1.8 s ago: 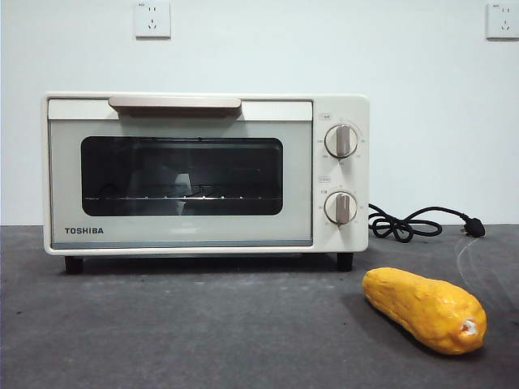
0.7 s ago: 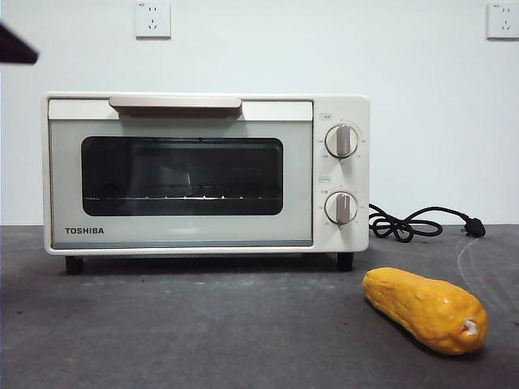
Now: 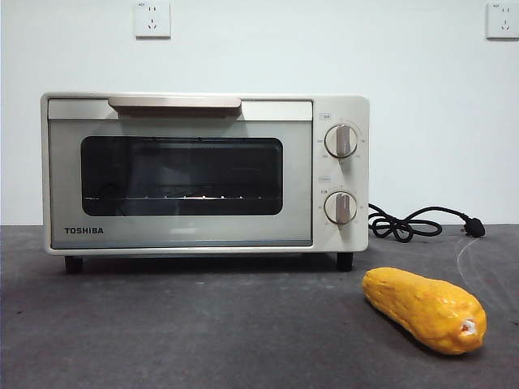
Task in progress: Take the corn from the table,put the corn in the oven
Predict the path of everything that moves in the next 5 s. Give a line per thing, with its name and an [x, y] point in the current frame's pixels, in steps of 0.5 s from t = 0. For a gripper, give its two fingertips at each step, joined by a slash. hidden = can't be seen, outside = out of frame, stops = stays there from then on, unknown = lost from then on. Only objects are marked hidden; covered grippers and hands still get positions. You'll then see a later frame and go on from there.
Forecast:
yellow corn cob: [427, 310] [427, 310] [427, 310] [428, 310] [409, 295] [347, 154] hidden hidden hidden hidden hidden
oven door with glass window: [181, 172] [181, 172] [181, 172] [181, 172] [181, 172] [181, 172] [181, 172] [180, 171] [175, 175] [172, 226] [172, 264]
left gripper: outside outside outside outside outside [151, 32]/[155, 29] [157, 69]/[161, 66] [157, 94]/[162, 92] [162, 116]/[168, 113] [178, 135]/[187, 131] [154, 63]/[164, 58]
right gripper: outside outside [356, 168]/[446, 195] [375, 274]/[453, 277] [380, 288]/[425, 281] [318, 140]/[375, 142] outside outside outside outside outside

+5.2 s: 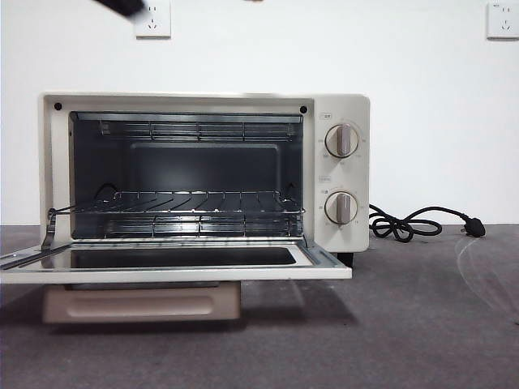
yellow corn cob: hidden [196, 29] [172, 99] [177, 149] [178, 170] [174, 187] stops
left gripper: [135, 18]/[144, 12] outside outside outside outside outside outside outside [45, 5]/[53, 2] outside outside
right gripper: outside [183, 26]/[214, 34] [164, 106]/[190, 103] [167, 157]/[186, 146] [168, 179]/[185, 164] [158, 192]/[190, 165] [129, 162]/[161, 125] [94, 75]/[112, 68] outside outside outside

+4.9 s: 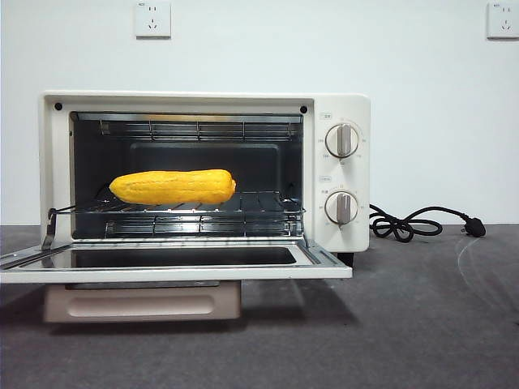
yellow corn cob: [174, 187] [174, 187] [174, 187] [174, 186] [182, 174] [186, 174] [186, 179] stops
oven door with glass window: [172, 268] [172, 268] [172, 268] [173, 266] [177, 208] [179, 179] [180, 171] stops
left gripper: outside outside outside [0, 298]/[2, 295] [27, 251]/[30, 247] [40, 182]/[43, 178] [48, 137]/[52, 133] [49, 131]/[52, 127] [26, 95]/[29, 91] outside outside

